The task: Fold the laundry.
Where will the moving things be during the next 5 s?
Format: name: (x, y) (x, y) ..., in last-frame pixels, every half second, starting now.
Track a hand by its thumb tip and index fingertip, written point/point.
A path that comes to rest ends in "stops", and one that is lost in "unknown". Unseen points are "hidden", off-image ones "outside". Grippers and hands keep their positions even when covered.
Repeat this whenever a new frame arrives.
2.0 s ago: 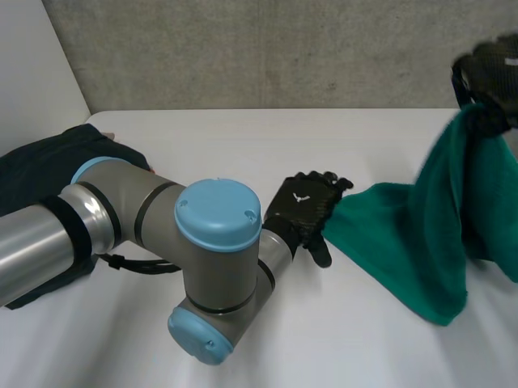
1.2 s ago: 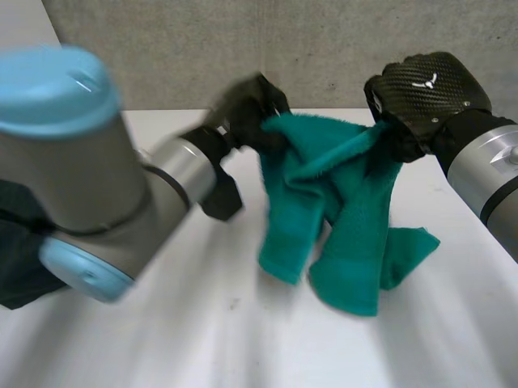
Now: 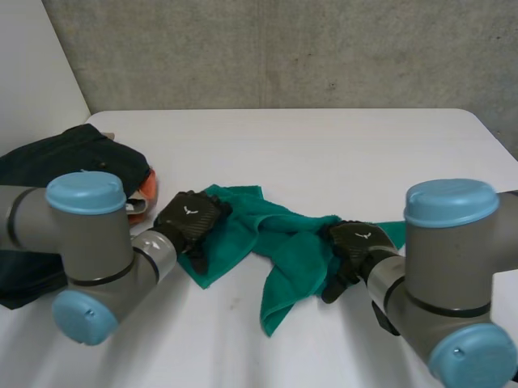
green towel: (287, 242) (287, 230) (301, 229) (309, 211) (317, 192) (319, 180) (296, 192) (273, 203) (255, 213) stops
left robot hand: (202, 269)/(228, 211) (215, 208)/(230, 186) (213, 191)/(219, 182) (241, 205)/(250, 191) (269, 218)/(281, 201) (287, 231)/(301, 209) (265, 236)/(277, 209) (242, 241)/(253, 209) (220, 246)/(230, 208) (196, 249)/(215, 206) (179, 228)/(203, 184)
right robot hand: (327, 298)/(324, 234) (346, 228)/(338, 199) (388, 210)/(369, 194) (369, 163)/(346, 142) (349, 115)/(323, 90) (335, 88)/(306, 59) (342, 146)/(315, 112) (349, 204)/(323, 165) (357, 251)/(334, 206) (366, 255)/(350, 200) (356, 246)/(347, 209)

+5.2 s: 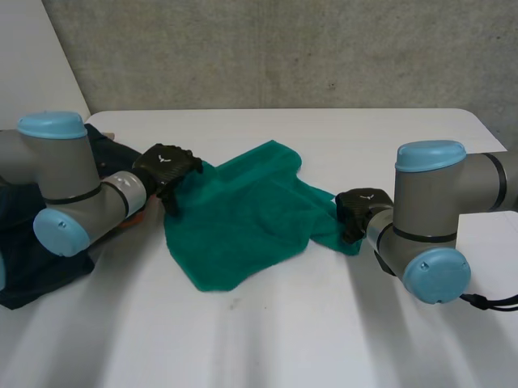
green towel: (253, 213) (249, 214) (262, 212) (295, 198) (289, 201) (282, 203) (275, 206) (287, 222) (289, 218) (290, 214) (287, 174)
left robot hand: (173, 213)/(199, 171) (172, 201)/(202, 167) (174, 189)/(191, 166) (180, 195)/(185, 174) (172, 188)/(175, 168) (164, 180)/(164, 161) (155, 173)/(154, 155) (165, 216)/(163, 199) (161, 209)/(159, 192) (156, 201)/(155, 185) (151, 176)/(147, 157)
right robot hand: (347, 239)/(340, 217) (354, 230)/(342, 208) (373, 205)/(364, 186) (382, 113)/(376, 95) (388, 139)/(380, 123) (394, 164)/(385, 150) (400, 190)/(390, 178) (365, 230)/(350, 172) (392, 221)/(385, 183) (419, 213)/(420, 195) (445, 170)/(427, 149)

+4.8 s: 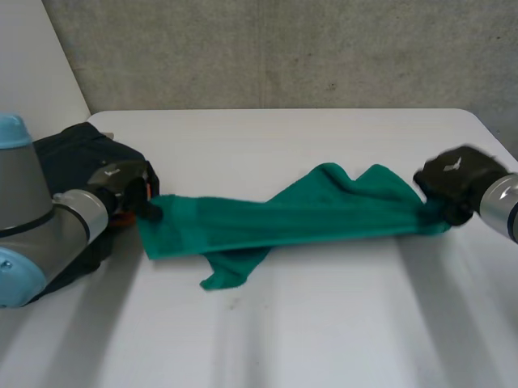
green towel: (291, 220) (280, 104) (275, 100) (275, 170) (277, 198) (279, 197) (281, 196) (281, 195) (281, 193) (275, 183) (317, 273)
left robot hand: (157, 215)/(155, 197) (141, 116)/(135, 97) (141, 131)/(139, 109) (151, 220)/(160, 198) (153, 248)/(165, 226) (150, 235)/(160, 216) (146, 221)/(154, 204) (145, 214)/(152, 199) (142, 212)/(148, 196) (142, 213)/(148, 198) (144, 327)/(156, 311)
right robot hand: (444, 215)/(423, 197) (448, 103)/(433, 77) (431, 111)/(419, 82) (402, 199)/(390, 171) (404, 237)/(391, 203) (428, 242)/(412, 199) (450, 243)/(433, 200) (422, 237)/(400, 198) (418, 235)/(397, 194) (419, 199)/(409, 183) (506, 300)/(488, 280)

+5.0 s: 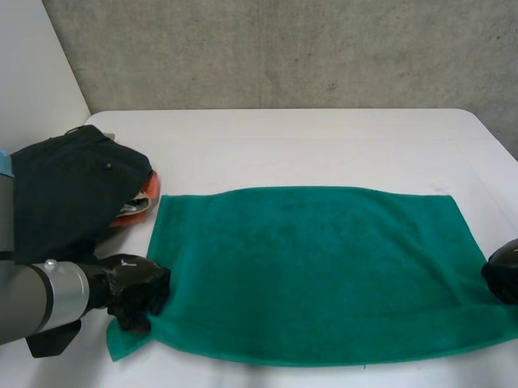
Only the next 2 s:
green towel: (317, 273) (320, 120) (308, 100) (317, 171) (324, 228)
left robot hand: (144, 327)/(156, 311) (138, 47)/(143, 31) (141, 105)/(144, 89) (155, 164)/(159, 150) (167, 212)/(172, 199)
right robot hand: (506, 300)/(488, 280) outside (478, 109)/(472, 95) (482, 163)/(474, 150) (486, 205)/(475, 195)

